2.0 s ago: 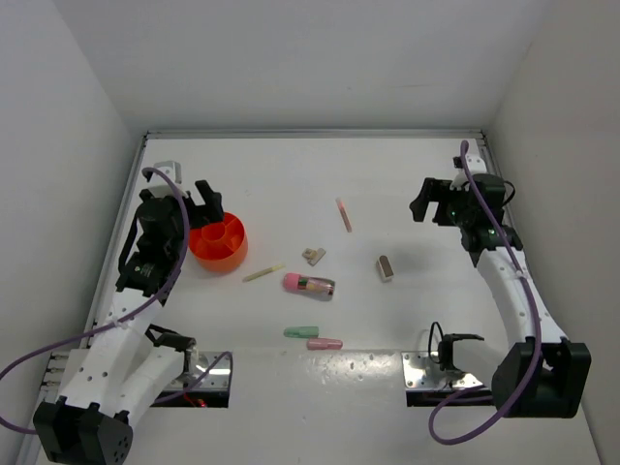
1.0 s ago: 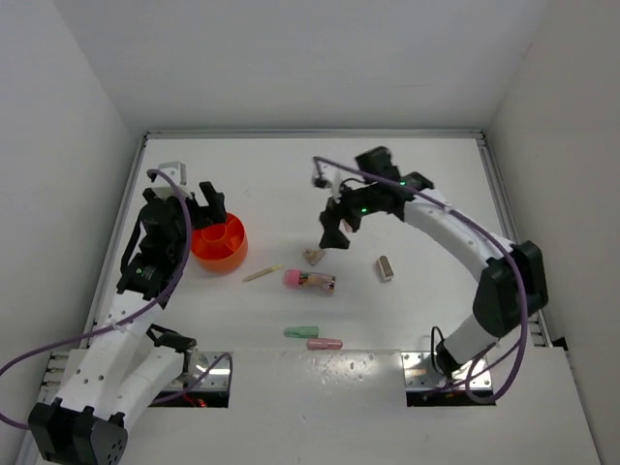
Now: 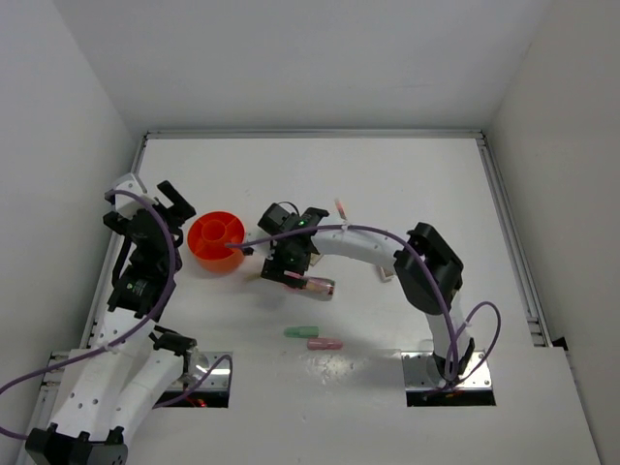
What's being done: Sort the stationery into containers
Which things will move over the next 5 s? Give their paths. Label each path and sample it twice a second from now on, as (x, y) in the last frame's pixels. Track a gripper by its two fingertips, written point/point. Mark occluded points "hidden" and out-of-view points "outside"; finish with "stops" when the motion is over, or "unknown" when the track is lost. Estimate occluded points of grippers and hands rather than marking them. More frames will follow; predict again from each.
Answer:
clear tube with pink cap: (309, 284) (309, 282) (299, 271) (244, 214) (220, 213) (208, 204) (206, 217) (207, 221) (210, 223) (215, 232) (216, 233)
robot's left gripper: (139, 209)/(173, 190) (139, 209)/(173, 190) (134, 211)/(168, 191) (105, 235)/(130, 204) (106, 234)/(131, 204) (111, 230)/(138, 202) (114, 227)/(142, 200) stops
robot's right gripper: (294, 284)/(299, 261) (299, 295)/(302, 277) (286, 275)/(289, 262) (224, 215)/(230, 201) (201, 207)/(205, 193) (195, 207)/(196, 195) (196, 220)/(196, 209) (198, 223)/(197, 212) (200, 228)/(200, 217) (202, 230)/(201, 218) (202, 223)/(202, 209)

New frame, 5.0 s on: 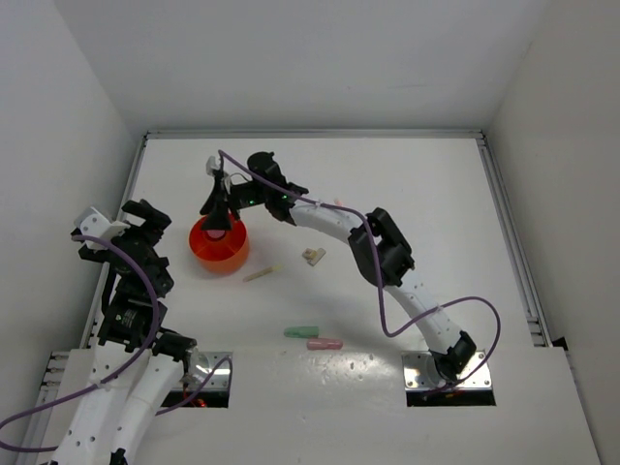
brown and white eraser: hidden (385, 268) (385, 268) (385, 268) (385, 268) (384, 268) (362, 252) (290, 212) (249, 218) (239, 222) (236, 235)
robot's left gripper: (115, 226)/(143, 200) (162, 197)/(167, 195) (183, 196)/(218, 193) (192, 196)/(227, 196) (193, 196)/(227, 196) (193, 196)/(227, 196) (192, 196)/(226, 196) (186, 195)/(221, 194) (178, 195)/(214, 192) stops
robot's right gripper: (202, 225)/(202, 213) (271, 149)/(285, 132) (370, 255)/(387, 242) (378, 260)/(395, 252) (376, 262)/(390, 256) (379, 263)/(387, 260) (367, 257)/(373, 255) (285, 206)/(289, 205) (237, 206)/(243, 206) (241, 210)/(248, 210) (233, 226)/(240, 226)

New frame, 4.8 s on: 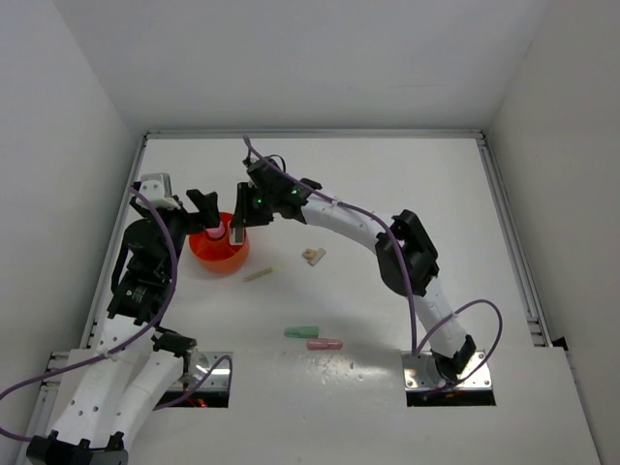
thin yellow pen: (263, 272) (263, 272) (263, 272) (263, 272) (263, 272) (263, 272) (265, 272) (249, 255) (195, 212) (195, 224) hidden
robot's left gripper: (177, 195)/(213, 192) (177, 195)/(213, 192) (182, 195)/(210, 192) (276, 207)/(298, 218) (276, 255)/(292, 265) (272, 261)/(283, 268) (271, 260)/(278, 265) (280, 223)/(283, 224) (162, 198)/(165, 196) (166, 206)/(169, 204) (178, 217)/(180, 215)
robot's right gripper: (235, 223)/(242, 223) (234, 225)/(241, 225) (232, 227)/(241, 227) (325, 207)/(331, 200) (363, 235)/(380, 214) (369, 233)/(379, 222) (371, 231)/(381, 220) (369, 233)/(387, 216) (380, 223)/(380, 223) stops

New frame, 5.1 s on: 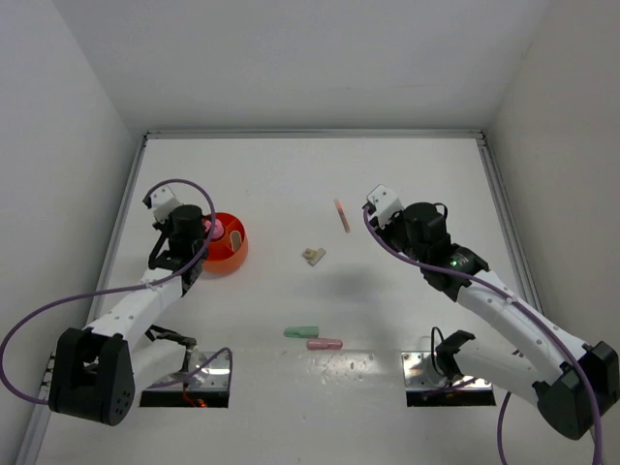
thin orange-pink pen: (343, 215) (343, 215) (343, 215) (343, 215) (343, 215) (342, 215) (294, 197) (224, 183) (193, 202) (187, 216) (185, 228)
robot's left gripper: (178, 218)/(181, 216) (177, 220)/(178, 219) (197, 193)/(230, 194) (201, 208)/(234, 215) (205, 209)/(238, 218) (205, 209)/(238, 218) (185, 208)/(220, 212) (150, 215)/(189, 211) (131, 222)/(169, 214) stops
robot's right gripper: (378, 225)/(382, 222) (373, 230)/(386, 218) (328, 201)/(340, 193) (329, 201)/(334, 198) (335, 205)/(341, 202) (338, 205)/(339, 204) (294, 189)/(294, 189) (212, 169)/(212, 169) (182, 192)/(182, 192) (170, 209)/(170, 209) (173, 215)/(174, 215)

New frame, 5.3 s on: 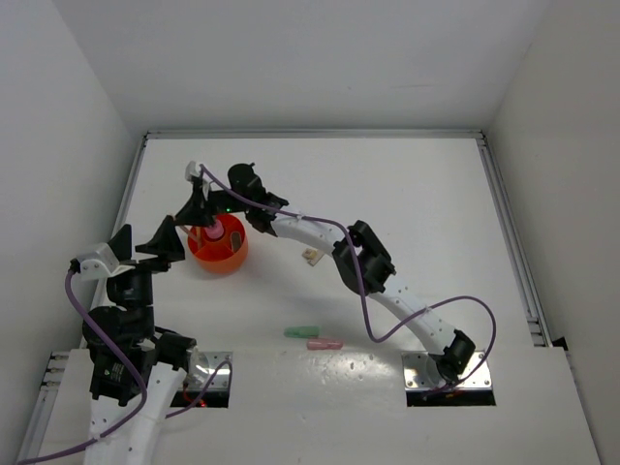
robot's left gripper: (130, 222)/(169, 214) (130, 222)/(169, 214) (129, 223)/(168, 214) (160, 215)/(161, 215) (273, 239)/(291, 255) (322, 309)/(331, 328) (301, 307)/(311, 326) (300, 313)/(308, 330) (293, 318)/(302, 336) (292, 326)/(297, 336) (296, 307)/(300, 313)
robot's right gripper: (176, 221)/(176, 220) (177, 227)/(177, 222) (177, 228)/(177, 220) (182, 187)/(182, 187) (326, 189)/(331, 180) (369, 223)/(384, 207) (372, 225)/(388, 210) (373, 224)/(390, 209) stops

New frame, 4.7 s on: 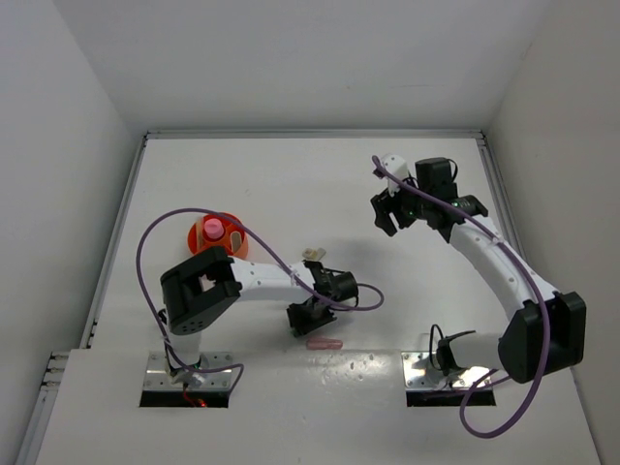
robot's left gripper: (294, 326)/(297, 333) (278, 267)/(285, 272) (225, 242)/(234, 241) (201, 253)/(209, 249) (202, 252)/(208, 247) (206, 252)/(212, 248) (209, 253)/(216, 249) (209, 254)/(216, 250) (209, 254)/(216, 250) (206, 255)/(217, 249) (204, 256)/(219, 247)

